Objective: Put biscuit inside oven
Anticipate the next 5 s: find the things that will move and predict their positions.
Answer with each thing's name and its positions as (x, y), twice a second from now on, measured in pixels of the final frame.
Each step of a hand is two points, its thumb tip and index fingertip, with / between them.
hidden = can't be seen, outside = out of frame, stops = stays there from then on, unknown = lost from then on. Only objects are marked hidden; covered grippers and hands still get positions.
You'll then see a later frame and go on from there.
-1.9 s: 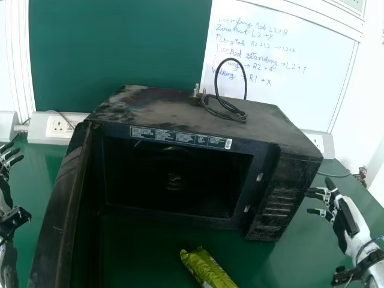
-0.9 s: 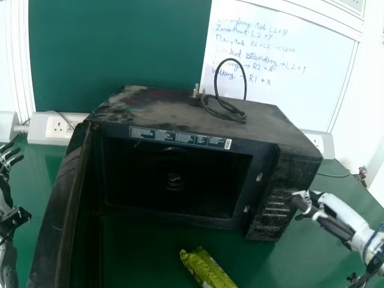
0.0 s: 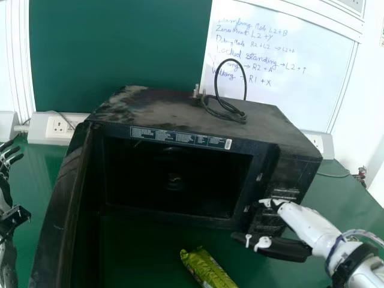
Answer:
green biscuit packet: (210, 275) (210, 275) (210, 275) (210, 275) (210, 275) (210, 275) (208, 273) (206, 269) (206, 266) (208, 265) (210, 264)
right robot hand: (232, 235)/(251, 206) (221, 254)/(242, 221) (215, 271)/(239, 237) (202, 287)/(227, 252) (203, 287)/(224, 259) (204, 287)/(221, 265) (201, 287)/(216, 267) (198, 284)/(213, 261) (196, 276)/(212, 254) (197, 270)/(211, 252) (197, 265)/(210, 249)

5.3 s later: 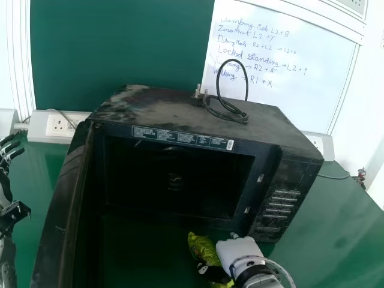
green biscuit packet: (211, 263) (210, 259) (206, 245) (200, 223) (188, 205) (172, 192) (165, 182) (166, 173) (170, 166) (174, 162) (168, 174)
right robot hand: (197, 262)/(210, 247) (195, 258)/(209, 244) (192, 243)/(206, 229) (187, 222)/(202, 207) (175, 203)/(190, 188) (160, 191)/(174, 176) (154, 181)/(168, 167) (157, 174)/(169, 160) (161, 168)/(173, 154) (165, 164)/(177, 151) (157, 166)/(172, 147)

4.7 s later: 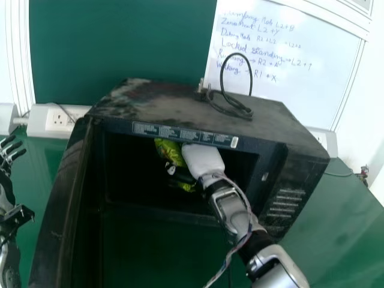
green biscuit packet: (176, 162) (162, 181) (164, 179) (164, 178) (163, 179) (164, 180) (164, 181) (163, 182) (163, 182) (168, 182) hidden
black microwave door: (71, 225) (71, 225) (71, 225) (71, 225) (71, 225) (71, 225) (71, 225) (71, 225) (71, 225) (97, 225) (137, 209)
left robot hand: (0, 129)/(20, 129) (0, 129)/(20, 129) (0, 129)/(20, 129) (0, 129)/(21, 129) (0, 128)/(21, 129) (0, 128)/(21, 129) (0, 128)/(22, 129) (0, 128)/(22, 133) (3, 127)/(45, 148) (32, 142)/(75, 182) (60, 155)/(99, 205)
right robot hand: (167, 163)/(178, 150) (151, 168)/(167, 146) (148, 172)/(165, 146) (147, 184)/(168, 153) (150, 196)/(173, 158) (163, 204)/(188, 160) (200, 203)/(219, 162) (281, 188)/(260, 187) (318, 178)/(296, 197) (328, 178)/(310, 204) (332, 181)/(314, 203)

